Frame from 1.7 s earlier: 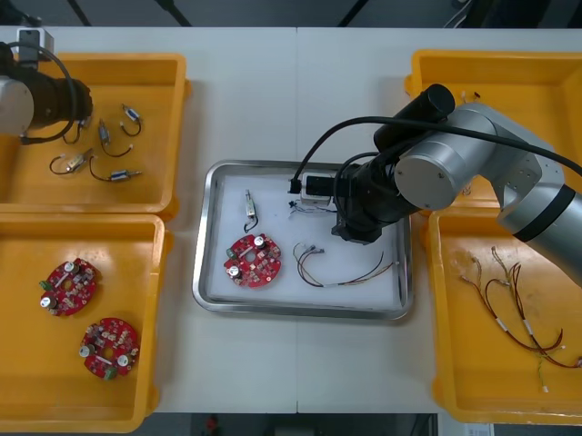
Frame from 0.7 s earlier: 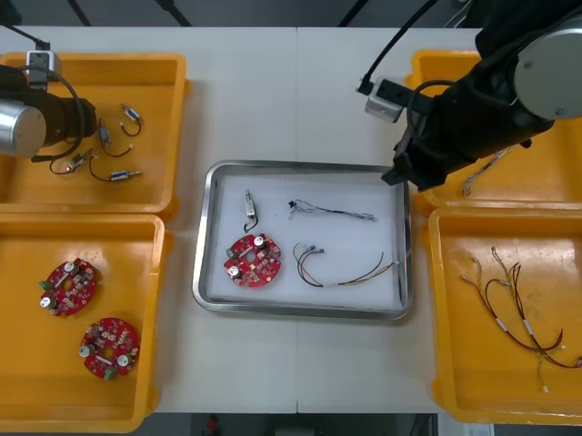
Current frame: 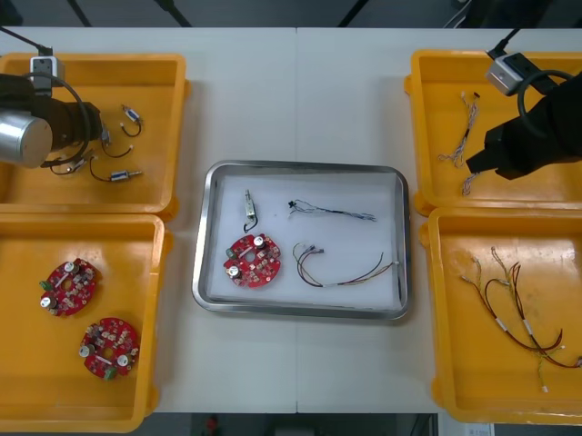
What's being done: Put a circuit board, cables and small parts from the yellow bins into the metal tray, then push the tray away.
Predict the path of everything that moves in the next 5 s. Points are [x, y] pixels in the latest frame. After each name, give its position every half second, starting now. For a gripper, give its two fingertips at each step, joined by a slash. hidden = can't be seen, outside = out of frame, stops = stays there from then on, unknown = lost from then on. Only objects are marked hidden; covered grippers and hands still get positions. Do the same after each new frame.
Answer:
small silver motor with black wire: hidden hidden [68, 122] [33, 122] [19, 125] [64, 128] [145, 144] hidden hidden hidden hidden
left gripper: [80, 119]/[89, 124] [80, 119]/[89, 124] [70, 114]/[80, 118] [34, 114]/[45, 119] [21, 119]/[32, 123] [64, 121]/[75, 125] [143, 137]/[154, 138] [204, 163]/[215, 162] [251, 189]/[262, 186] [262, 205]/[272, 201] [260, 211]/[274, 205]
right gripper: [469, 166]/[486, 136] [535, 181]/[556, 148] [573, 198]/[579, 185] outside outside outside outside outside outside outside outside

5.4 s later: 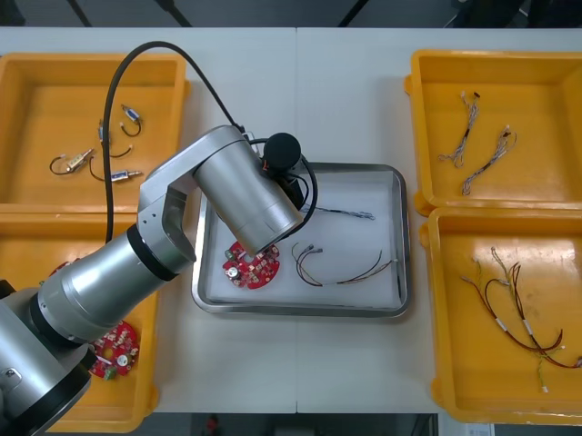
left gripper: [257, 212]/[277, 204] [236, 192]/[260, 184] [148, 145]/[171, 147] [58, 133]/[80, 139] outside outside outside outside [0, 234]/[3, 247] stops
right gripper: outside outside outside [577, 238]/[580, 227] [508, 247]/[518, 217] [423, 267]/[428, 240] [342, 289]/[346, 265] [312, 306]/[315, 283] [302, 317]/[303, 296] [300, 312]/[301, 302] [299, 306]/[300, 300]

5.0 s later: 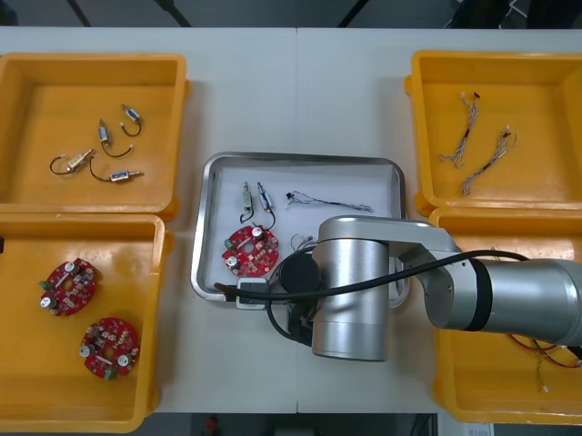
small silver motor with black wire: [266, 203] [270, 186] [262, 158] [266, 124] [270, 94] [268, 74] [261, 63] [255, 63] stops
small silver motor with black wire: [247, 203] [252, 184] [244, 158] [248, 123] [253, 93] [252, 72] [243, 61] [238, 60] stops
metal tray: [301, 231] [305, 211] [300, 176] [302, 140] [304, 109] [302, 88] [293, 78] [288, 77] stops
round red circuit board: [251, 252] [256, 233] [253, 203] [256, 166] [260, 133] [257, 111] [248, 99] [243, 98] stops
short black and white cable: [327, 202] [331, 183] [320, 150] [323, 118] [325, 90] [323, 72] [315, 63] [309, 62] stops
long multicoloured cable: [338, 260] [343, 239] [336, 200] [336, 173] hidden hidden hidden hidden [318, 105] stops
right gripper: [299, 306]/[300, 300] [306, 284]/[306, 278] [306, 246]/[306, 239] [306, 207]/[306, 201] [306, 170]/[306, 164] [302, 145]/[302, 139] [292, 131]/[292, 125] [287, 131]/[287, 125] [286, 143]/[287, 128] [299, 164]/[301, 144] [341, 188]/[348, 164]

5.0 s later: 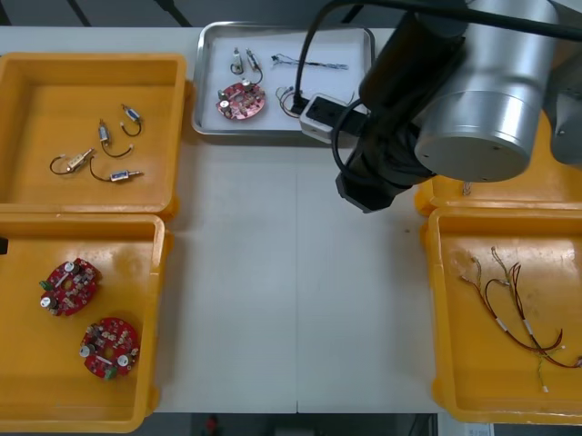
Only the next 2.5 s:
right gripper: [341, 188]/[348, 164] [425, 202]/[433, 176] [512, 202]/[527, 173] [545, 214]/[558, 186] [543, 226]/[555, 197] [547, 238]/[557, 209]

